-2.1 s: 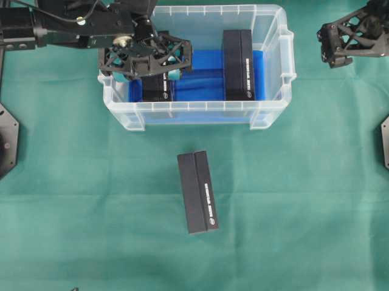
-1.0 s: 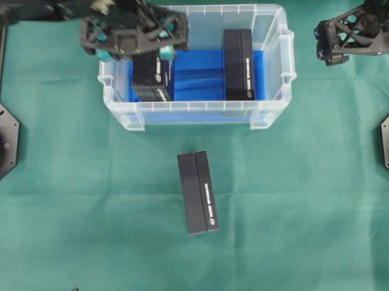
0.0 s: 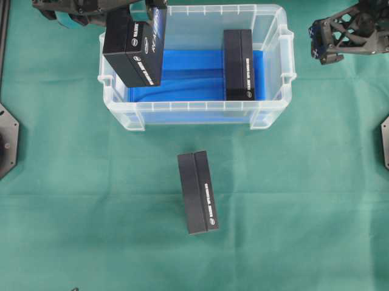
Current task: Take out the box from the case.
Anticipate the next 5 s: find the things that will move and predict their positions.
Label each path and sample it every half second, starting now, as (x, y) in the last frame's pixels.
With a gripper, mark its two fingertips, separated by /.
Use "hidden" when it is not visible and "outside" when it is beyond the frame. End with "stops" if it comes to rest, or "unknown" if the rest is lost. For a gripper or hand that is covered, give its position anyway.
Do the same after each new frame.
black cardboard box: (134, 43) (134, 42) (133, 42) (133, 42) (131, 53) (124, 104) (118, 150) (120, 168) (131, 181) (140, 192) (139, 192)
left gripper: (107, 19)/(150, 15) (106, 18)/(149, 15) (106, 18)/(148, 14) (106, 18)/(148, 14) (104, 32)/(147, 29) (98, 94)/(139, 95) (96, 151)/(136, 153) (101, 172)/(138, 174) (114, 189)/(149, 192) (124, 203)/(158, 206) (121, 203)/(158, 206)

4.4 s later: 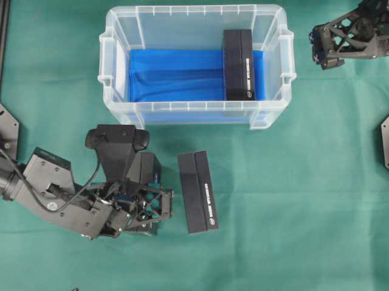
left gripper: (124, 203)/(158, 206) (122, 203)/(158, 206) (120, 204)/(159, 207) (128, 183)/(144, 204) (127, 164)/(129, 200) (100, 165)/(97, 204) (53, 164)/(50, 204) (47, 100)/(45, 135) (36, 37)/(35, 73) (36, 21)/(35, 56) (37, 22)/(35, 57)
right gripper: (312, 37)/(317, 60) (312, 37)/(318, 60) (312, 38)/(318, 61) (312, 38)/(318, 61) (312, 38)/(318, 61) (312, 38)/(318, 61) (312, 38)/(318, 61) (312, 38)/(318, 61) (313, 38)/(318, 61) (313, 38)/(318, 61) (304, 34)/(309, 58)

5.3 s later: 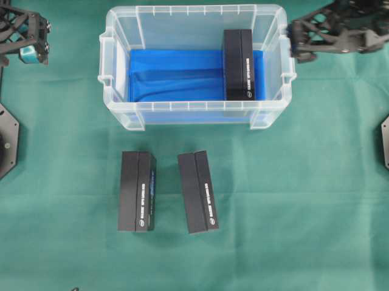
left gripper: (38, 23)/(36, 58) (40, 25)/(38, 59) (42, 26)/(40, 60) (42, 27)/(40, 61) (42, 27)/(40, 61) (42, 27)/(40, 61) (42, 27)/(40, 61) (42, 28)/(40, 62) (44, 29)/(41, 63) (46, 30)/(43, 64) (47, 32)/(43, 66)
right gripper: (290, 32)/(294, 55) (242, 46)/(281, 53) (212, 56)/(273, 53) (213, 58)/(273, 54) (213, 58)/(273, 54) (213, 58)/(273, 54) (213, 58)/(273, 54) (214, 59)/(273, 55) (216, 63)/(270, 59) (217, 63)/(270, 60) (219, 65)/(263, 63)

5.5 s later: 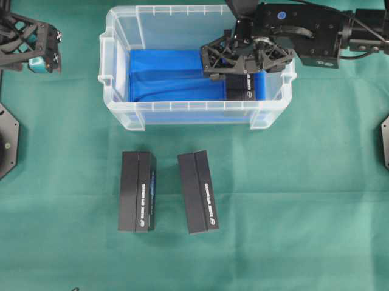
black cardboard box: (239, 67) (241, 66) (243, 65) (246, 62) (252, 54) (257, 47) (260, 43) (260, 43) (260, 44) (258, 75) (256, 109)
right gripper: (222, 67)/(257, 65) (224, 64)/(259, 63) (226, 62)/(261, 61) (229, 57)/(263, 56) (234, 41)/(271, 40) (237, 29)/(277, 28) (240, 25)/(281, 24) (240, 24)/(281, 23) (240, 26)/(281, 25) (237, 62)/(278, 61) (236, 101)/(277, 100)

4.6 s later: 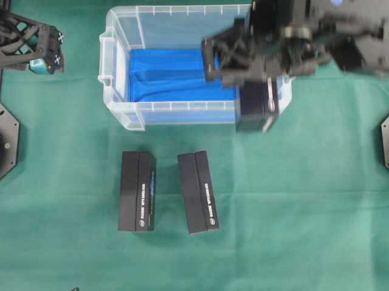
black cardboard box: (257, 83) (256, 115) (255, 147) (255, 180) (255, 184) (254, 186) (254, 189) stops
left gripper: (49, 34)/(46, 68) (50, 36)/(46, 70) (50, 38)/(46, 72) (50, 41)/(47, 74) (50, 41)/(47, 74) (50, 41)/(47, 74) (50, 41)/(47, 74) (50, 41)/(47, 75) stops
right gripper: (236, 70)/(278, 69) (236, 109)/(276, 107) (235, 147)/(275, 145) (235, 186)/(274, 183) (237, 189)/(274, 186) (236, 190)/(273, 188) (233, 190)/(273, 188) (231, 186)/(277, 184) (245, 177)/(285, 181) (276, 164)/(298, 181) (307, 150)/(311, 180)

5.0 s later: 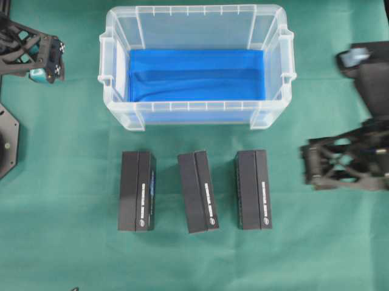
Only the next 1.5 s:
right gripper: (307, 152)/(311, 181) (318, 110)/(322, 137) (329, 65)/(334, 91) (335, 19)/(340, 45)

